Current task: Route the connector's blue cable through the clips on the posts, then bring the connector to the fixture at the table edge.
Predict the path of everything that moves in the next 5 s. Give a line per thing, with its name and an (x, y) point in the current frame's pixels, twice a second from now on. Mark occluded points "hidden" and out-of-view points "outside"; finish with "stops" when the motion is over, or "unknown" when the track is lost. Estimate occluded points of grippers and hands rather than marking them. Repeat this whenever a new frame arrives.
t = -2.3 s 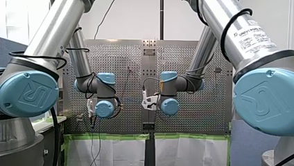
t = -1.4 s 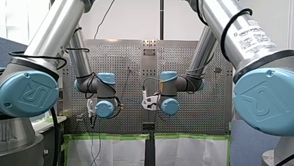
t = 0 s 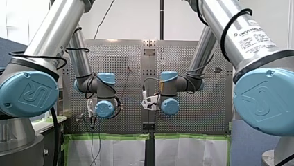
thin blue cable: (105, 121) (105, 121) (105, 121) (105, 121) (106, 120) (105, 116) (104, 112) (105, 107) (108, 105) (109, 105) (110, 104)
robot's left gripper: (115, 101) (116, 101) (114, 101) (112, 101) (114, 98) (112, 86) (113, 82) (117, 79) (117, 74) (118, 74) (118, 70)
robot's right gripper: (158, 98) (158, 97) (158, 98) (162, 114) (162, 114) (156, 96) (158, 81) (161, 68) (163, 75) (162, 72) (164, 72)

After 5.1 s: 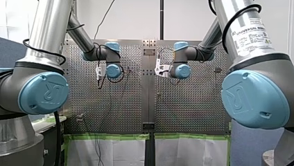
robot's left gripper: (118, 70) (118, 70) (118, 70) (118, 69) (117, 69) (118, 71) (117, 71) (117, 71) (117, 72) (114, 77) (117, 74)
robot's right gripper: (165, 72) (166, 72) (167, 71) (169, 72) stops

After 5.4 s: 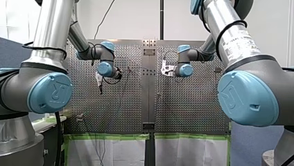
robot's left gripper: (119, 75) (123, 73) (124, 67) (125, 69) (125, 69) (130, 65) (136, 65) (136, 67) (139, 68) (142, 68) (139, 70)

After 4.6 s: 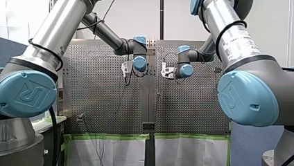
thin blue cable: (120, 100) (120, 100) (120, 100) (120, 100) (120, 100) (120, 101) (120, 101) (119, 103) (117, 105) (116, 106) (115, 107)
robot's left gripper: (142, 67) (140, 71) (139, 69) (139, 68) (138, 69) (139, 69) (143, 78) (145, 83) (144, 89) (145, 91) (147, 96)
robot's right gripper: (169, 75) (170, 76) (169, 75) (170, 75) (170, 75) (170, 75) (171, 78) (172, 84) (172, 87) (172, 87) (174, 91)

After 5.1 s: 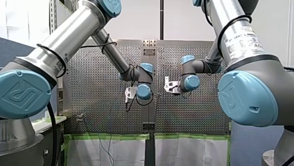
thin blue cable: (115, 108) (115, 108) (116, 109) (116, 110) (117, 110) (118, 110) (119, 110) (120, 110) (124, 110) stops
robot's right gripper: (175, 91) (177, 93) (178, 95) (181, 94) (185, 93) (185, 93) (185, 93) (186, 92) (187, 92) (185, 94) (184, 90)

